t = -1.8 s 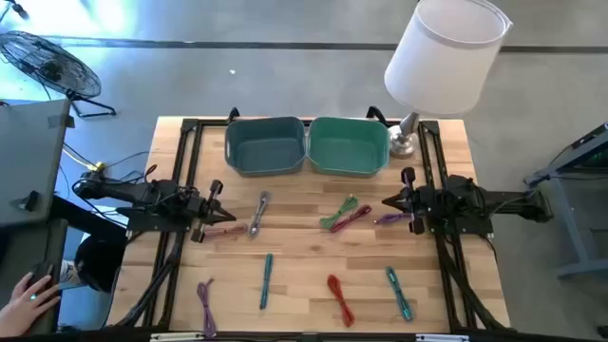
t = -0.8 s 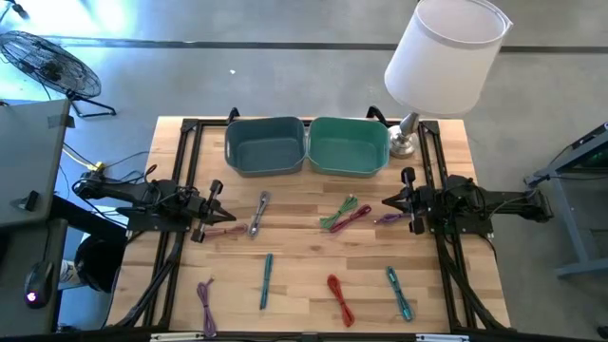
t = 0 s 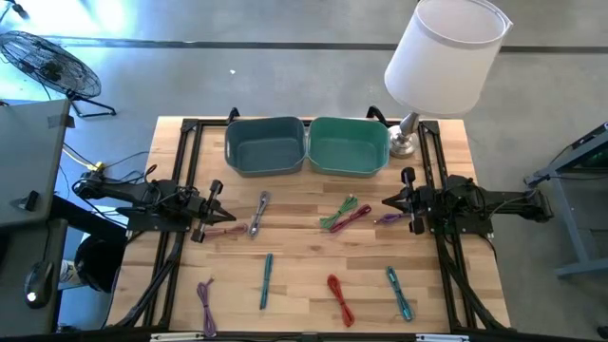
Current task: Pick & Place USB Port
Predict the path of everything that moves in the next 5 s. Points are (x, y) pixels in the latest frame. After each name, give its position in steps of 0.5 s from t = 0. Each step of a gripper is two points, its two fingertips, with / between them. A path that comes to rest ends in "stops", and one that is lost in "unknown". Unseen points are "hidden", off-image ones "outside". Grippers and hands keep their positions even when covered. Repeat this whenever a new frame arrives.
robot's left gripper: (237, 221)/(237, 221) (237, 221)/(237, 221) (237, 221)/(237, 221) (237, 220)/(237, 221) (239, 209)/(239, 209) (238, 206)/(238, 207) (237, 206)/(236, 216) (236, 213)/(234, 222) (236, 212)/(235, 221) (237, 207)/(237, 216) (238, 205)/(238, 214)
robot's right gripper: (382, 203)/(382, 203) (382, 203)/(382, 203) (382, 203)/(382, 203) (381, 198)/(381, 198) (388, 194)/(388, 194) (372, 192)/(372, 191) (353, 209)/(352, 196) (357, 220)/(354, 208) (362, 225)/(359, 215) stops

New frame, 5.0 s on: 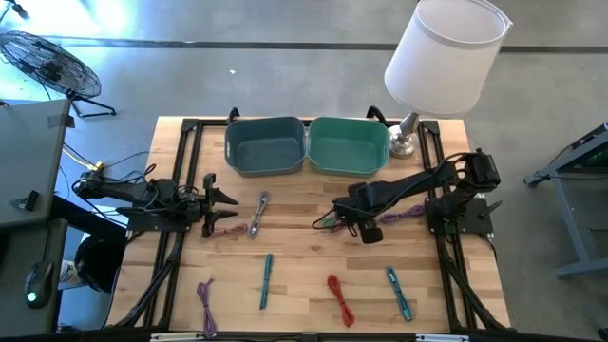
maroon coiled cable: (351, 219) (349, 221) (347, 223) (329, 210) (312, 185) (296, 194) (284, 221) (280, 235) (280, 238) (279, 236) (278, 233)
robot's left gripper: (238, 205)/(238, 214) (238, 205)/(238, 214) (238, 205)/(238, 214) (239, 203)/(239, 212) (239, 203)/(238, 212) (234, 200)/(234, 211) (249, 208)/(248, 219) (273, 229)/(270, 239) (283, 234)/(279, 243) (283, 235)/(279, 244) (282, 238)/(282, 240)
robot's right gripper: (361, 222)/(358, 212) (359, 219)/(357, 212) (360, 219)/(360, 218) (338, 210)/(338, 209) (326, 168)/(326, 168) (300, 193)/(300, 193) (293, 215)/(293, 215) (286, 230)/(286, 230) (286, 232)/(286, 232) (284, 230)/(284, 230) (283, 227)/(283, 227)

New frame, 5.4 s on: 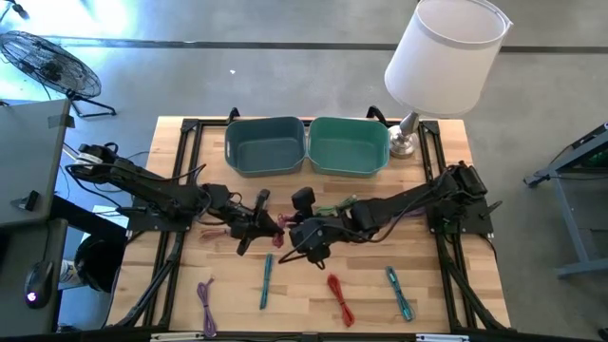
maroon coiled cable: (280, 231) (277, 188) (274, 163) stops
robot's left gripper: (285, 234)/(284, 235) (280, 184)/(280, 185) (270, 147)/(270, 148) (266, 138)/(266, 150) (284, 159)/(280, 171) (285, 163)/(281, 176) (285, 164)/(281, 176) (284, 167)/(280, 179) (289, 194)/(282, 204) (291, 218)/(283, 228) (287, 230)/(278, 239)
robot's right gripper: (288, 226)/(287, 221) (324, 226)/(323, 213) (333, 231)/(332, 218) (336, 234)/(335, 222) (374, 215)/(375, 203) (400, 222)/(399, 210) (394, 224)/(394, 214) (394, 224)/(394, 222) (391, 219)/(391, 218) (362, 190)/(362, 189) (339, 153)/(340, 152)

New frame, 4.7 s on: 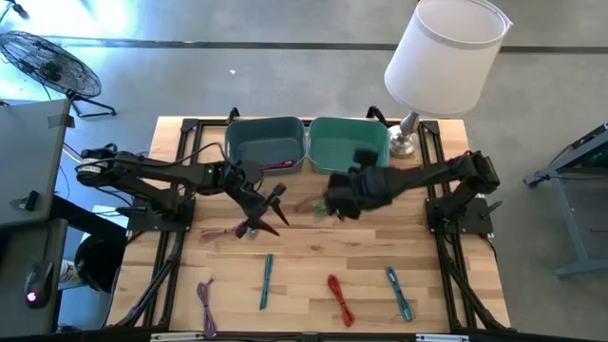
silver coiled cable: (258, 214) (258, 214) (258, 214) (258, 214) (258, 214) (258, 214) hidden hidden hidden (267, 202) (270, 170)
robot's left gripper: (289, 227)/(280, 236) (286, 229)/(277, 238) (284, 228)/(275, 237) (265, 200)/(260, 211) (256, 198)/(258, 208) (255, 205)/(257, 214) (254, 211)/(256, 221) (254, 218)/(254, 221) (264, 220)/(264, 220) (272, 214)/(272, 214) (248, 150)/(248, 150)
robot's right gripper: (349, 173)/(349, 172) (342, 146)/(344, 143) (339, 156)/(342, 145) (332, 202)/(332, 190) (334, 220)/(334, 207) (338, 230)/(337, 217) (341, 234)/(340, 222) (343, 241)/(342, 229) (343, 243)/(343, 231) (357, 238)/(358, 227) (362, 234)/(363, 223)

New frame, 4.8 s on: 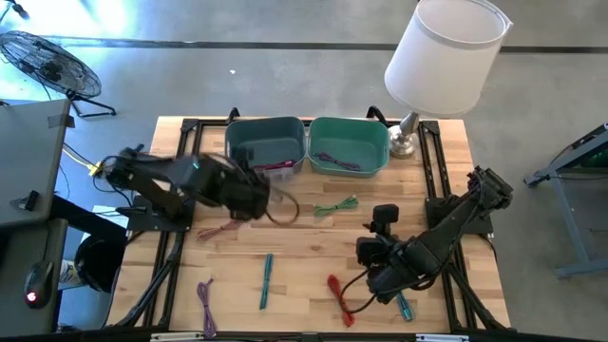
silver coiled cable: (272, 177) (267, 161) (263, 144) (260, 154) stops
pink coiled cable: (219, 229) (219, 229) (219, 229) (219, 229) (219, 229) (219, 229) (219, 229) (219, 229) (219, 230) (233, 230) (254, 231)
robot's left gripper: (259, 173)/(259, 173) (237, 136)/(237, 136) (253, 145)/(253, 145) (255, 139)/(256, 146) (225, 175)/(225, 182) (225, 197)/(224, 205) (213, 209)/(212, 219) (219, 217)/(218, 230) (221, 220)/(219, 232) (221, 222)/(221, 225) (246, 218)/(246, 218)

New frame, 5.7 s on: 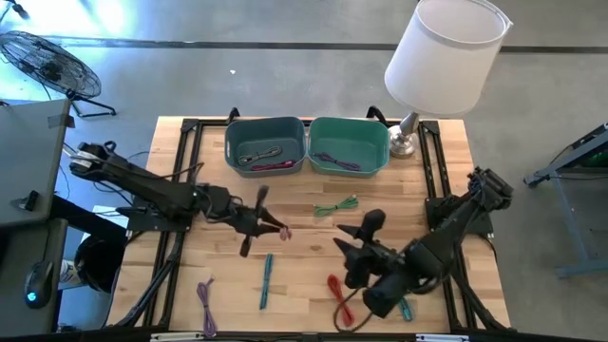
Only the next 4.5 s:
pink coiled cable: (285, 233) (288, 241) (287, 245) (287, 245) (302, 231) (328, 182) hidden hidden (334, 161) (334, 161)
robot's left gripper: (288, 229)/(288, 230) (290, 240)/(290, 241) (290, 240)/(290, 241) (290, 238)/(290, 240) (292, 234)/(289, 242) (284, 212)/(283, 219) (276, 210)/(275, 217) (274, 208)/(272, 215) (268, 207)/(266, 214) (267, 206)/(266, 213)
robot's right gripper: (335, 237)/(338, 225) (305, 247)/(305, 232) (291, 246)/(290, 232) (286, 249)/(284, 241) (294, 237)/(294, 236) (335, 179)/(335, 178) (344, 150)/(344, 149) (343, 152)/(345, 144) (348, 181)/(351, 167) (369, 243)/(373, 229)

